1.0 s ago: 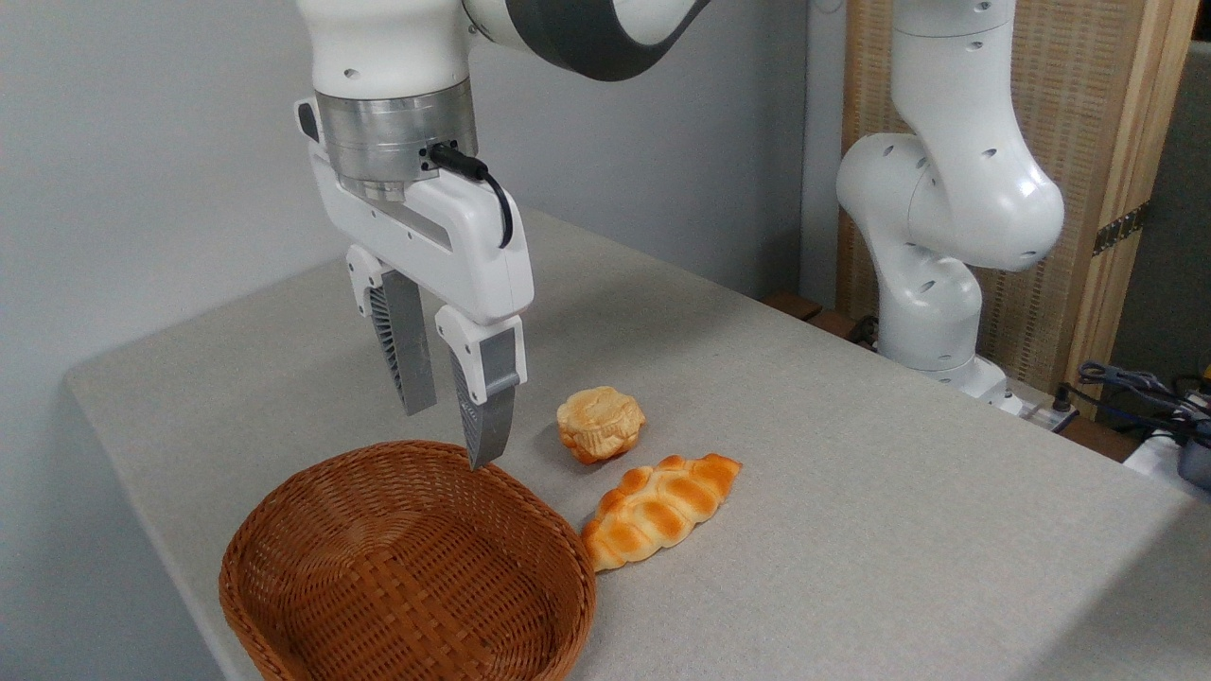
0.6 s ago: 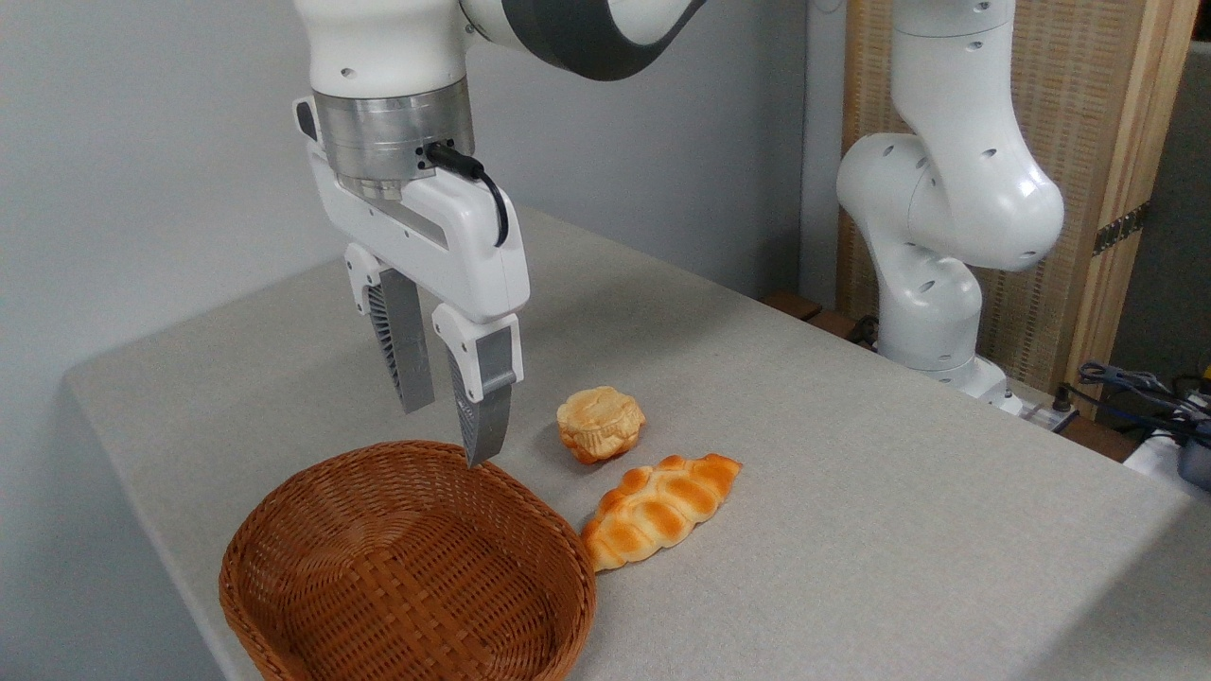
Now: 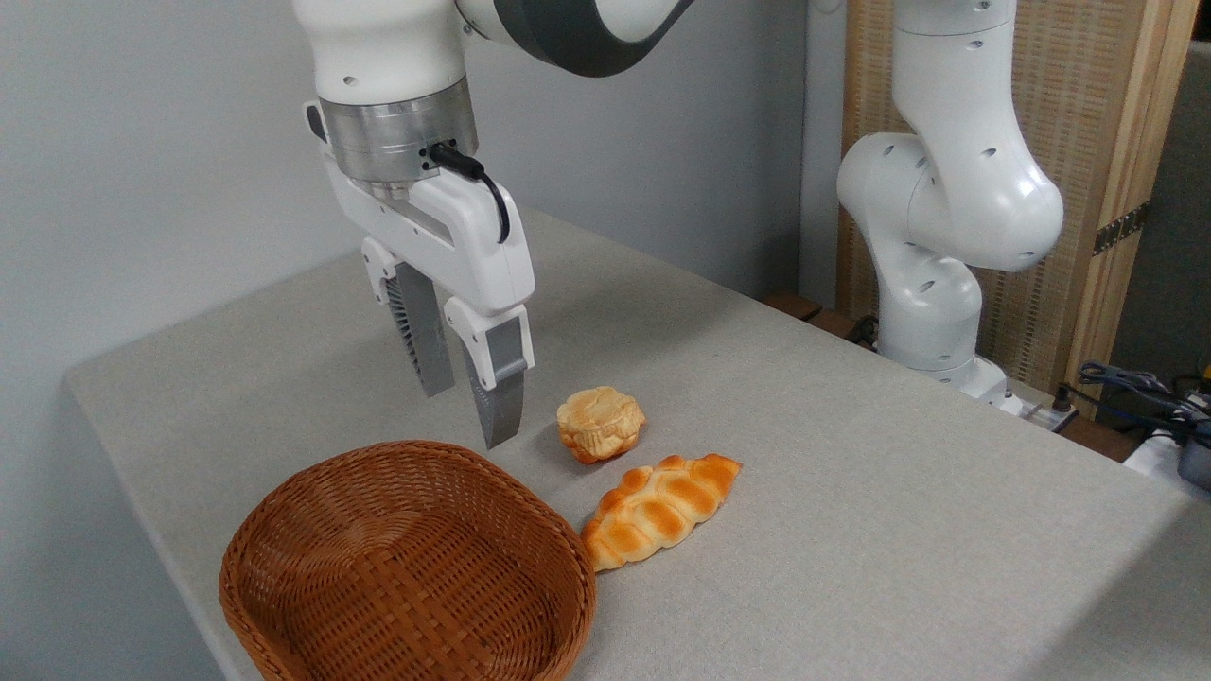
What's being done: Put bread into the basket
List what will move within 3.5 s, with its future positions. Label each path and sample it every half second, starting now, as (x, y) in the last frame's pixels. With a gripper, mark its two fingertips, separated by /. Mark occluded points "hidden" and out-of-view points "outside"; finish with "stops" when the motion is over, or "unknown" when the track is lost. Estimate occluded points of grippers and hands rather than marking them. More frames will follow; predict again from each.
small round bread roll: (600, 424) (600, 424) (600, 424) (599, 424) (597, 423) (573, 417) (469, 403) (398, 439)
robot gripper: (441, 390)/(500, 443) (530, 369)/(579, 416) (573, 380)/(613, 422) (582, 405)/(616, 440) (585, 413)/(613, 443) (563, 411)/(583, 432) (457, 393)/(480, 414) (385, 426)/(412, 452)

